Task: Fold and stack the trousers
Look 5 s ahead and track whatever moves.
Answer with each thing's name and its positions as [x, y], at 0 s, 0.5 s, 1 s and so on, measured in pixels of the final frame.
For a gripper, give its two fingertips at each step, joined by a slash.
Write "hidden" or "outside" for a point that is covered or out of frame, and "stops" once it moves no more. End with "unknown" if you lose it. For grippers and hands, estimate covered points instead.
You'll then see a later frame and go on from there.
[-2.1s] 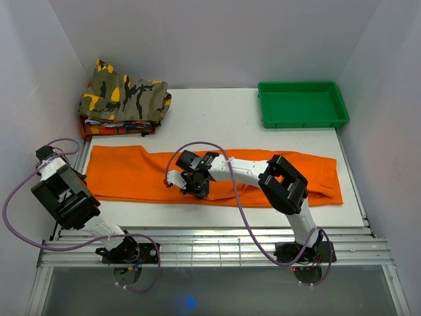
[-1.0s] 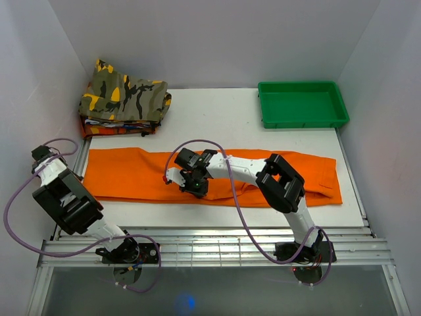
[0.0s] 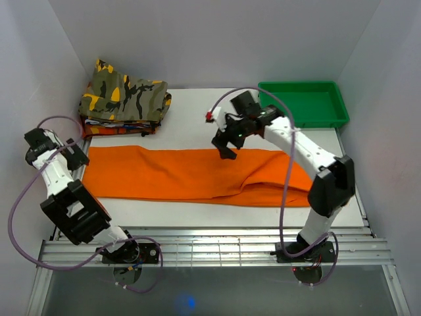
robot's left gripper: [68, 177]/[87, 164] [167, 156]/[177, 161] [182, 177]/[193, 187] [178, 179]/[190, 193] [177, 179]/[190, 193] [178, 180]/[191, 194] [179, 180]/[192, 194] [178, 178]/[192, 190] stops
robot's right gripper: [221, 157]/[228, 140] [290, 179]/[298, 164] [285, 184]/[291, 172] [276, 191]/[279, 179] [282, 181]/[282, 180] [293, 199]/[293, 199] [294, 202]/[294, 202] [293, 203]/[293, 202] [309, 188]/[313, 176] [330, 204]/[333, 190] [333, 200]/[333, 200]

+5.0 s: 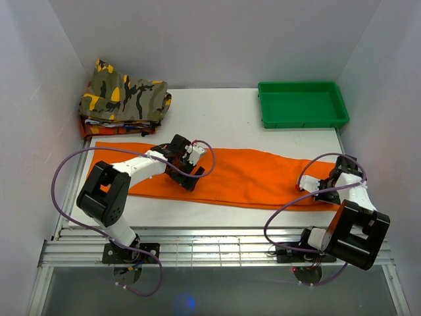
robot's left gripper: [178, 178]/[192, 190] [178, 178]/[192, 189] [178, 178]/[192, 189] [172, 178]/[186, 189] [194, 132]/[206, 144] [211, 135]/[219, 143] [211, 132]/[221, 138] [219, 142]/[229, 142] [235, 164]/[244, 162] [241, 163]/[249, 161] [252, 165]/[258, 164]
robot's right gripper: [332, 201]/[332, 201] [336, 193]/[336, 193] [329, 212]/[329, 212] [330, 205]/[334, 186] [291, 153]/[297, 141] [264, 150]/[269, 143] [260, 159]/[260, 159] [255, 172]/[255, 172] [259, 173]/[260, 172] stops

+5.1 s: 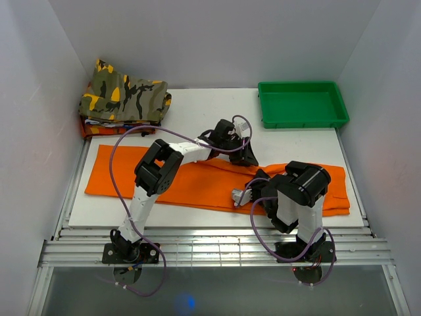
robot's left gripper: [252, 166]/[258, 164] [252, 166]/[255, 166] [258, 153]/[258, 153] [257, 142]/[257, 142] [230, 111]/[243, 113] [181, 115]/[196, 121] [151, 176]/[167, 179] [103, 172]/[119, 170] [89, 179]/[103, 176] [94, 182]/[103, 181] [98, 178]/[100, 177]
robot's right gripper: [260, 174]/[260, 169] [260, 174]/[259, 169] [260, 174]/[260, 163] [259, 173]/[259, 164] [251, 160]/[255, 147] [261, 147]/[274, 128] [287, 192]/[301, 183] [294, 185]/[309, 177] [295, 178]/[311, 170] [305, 158]/[323, 147] [305, 179]/[321, 169]

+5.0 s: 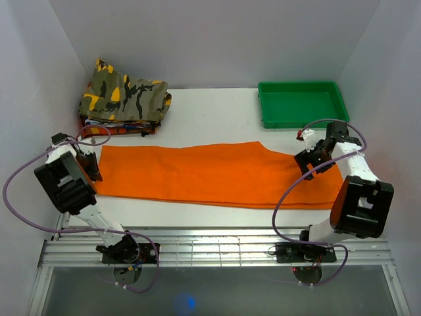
orange trousers: [221, 174] [219, 174] [235, 173] [244, 175] [250, 176] stops
robot's left gripper: [99, 179]/[101, 179] [99, 153]/[101, 153] [165, 148]/[166, 148] [213, 163]/[214, 162] [230, 172]/[232, 171] [236, 175]/[238, 175] [238, 177]/[247, 176] [210, 150]/[224, 148] [160, 154]/[171, 150] stops
robot's right gripper: [305, 178]/[321, 167] [305, 187]/[319, 178] [304, 192]/[313, 188] [304, 192]/[313, 189] [304, 191]/[313, 189] [305, 191]/[313, 189] [303, 191]/[312, 189] [284, 167]/[291, 165] [244, 169]/[250, 169] [236, 171]/[244, 171] [238, 167]/[247, 166]

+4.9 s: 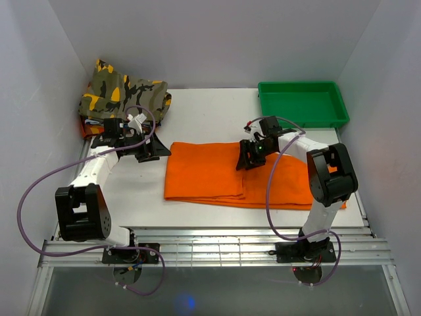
robot's left gripper: [160, 157]/[170, 153] [160, 156]/[171, 152] [159, 158]/[169, 153] [160, 157]/[169, 154] [177, 157]/[179, 155] [187, 156]/[187, 155] [177, 154]/[178, 154] [179, 187]/[180, 186] [163, 170]/[167, 167] [163, 181]/[168, 177] [172, 177]/[173, 175]
robot's right gripper: [237, 169]/[245, 168] [237, 169]/[244, 170] [237, 169]/[238, 169] [242, 170]/[243, 170] [245, 175]/[245, 175] [245, 176]/[245, 176] [244, 176]/[244, 176] [243, 175]/[244, 175] [239, 175]/[244, 175] [248, 168]/[261, 165] [292, 172]/[307, 172]

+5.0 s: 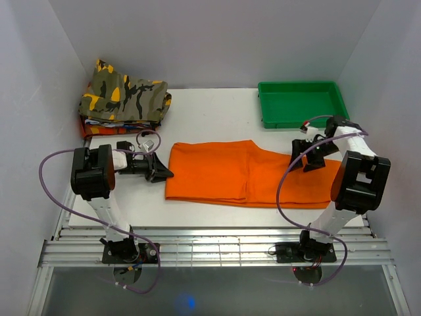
orange trousers: [253, 175] [244, 173] [219, 168] [210, 166] [212, 165] [221, 165] [230, 165] [234, 166] stops
robot's left gripper: [171, 178]/[173, 175] [162, 169]/[162, 169] [147, 158]/[147, 158] [141, 142]/[141, 142] [147, 134]/[147, 134] [195, 132]/[195, 132] [246, 149]/[246, 149] [267, 163]/[267, 163] [271, 163]/[271, 163] [275, 164]/[275, 164] [272, 169]/[282, 166]
robot's right gripper: [288, 171]/[302, 171] [308, 169]/[323, 171] [300, 172]/[312, 176] [296, 176]/[306, 181] [281, 174]/[285, 176] [279, 176]/[279, 177] [276, 177]/[276, 177] [273, 178]/[274, 178] [272, 178]/[272, 178] [272, 178]/[272, 178] [275, 177]/[277, 178]

